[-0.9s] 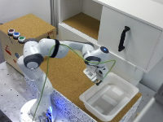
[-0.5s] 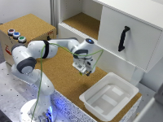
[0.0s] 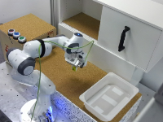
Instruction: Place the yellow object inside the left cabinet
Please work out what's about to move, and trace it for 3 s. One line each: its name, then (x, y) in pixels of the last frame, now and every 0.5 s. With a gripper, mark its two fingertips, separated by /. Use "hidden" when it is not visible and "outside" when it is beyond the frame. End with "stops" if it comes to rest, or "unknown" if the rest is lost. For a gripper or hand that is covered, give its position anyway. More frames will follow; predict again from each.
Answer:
small yellow block: (74, 68) (68, 60) (67, 49) (70, 38) (75, 30) (79, 29) (80, 28)
gripper: (77, 66)/(74, 65) (70, 58)/(67, 57) (68, 47)/(65, 46) (73, 35)/(70, 34) (79, 28)/(76, 27) (83, 26)/(80, 25) (83, 27)/(78, 25)

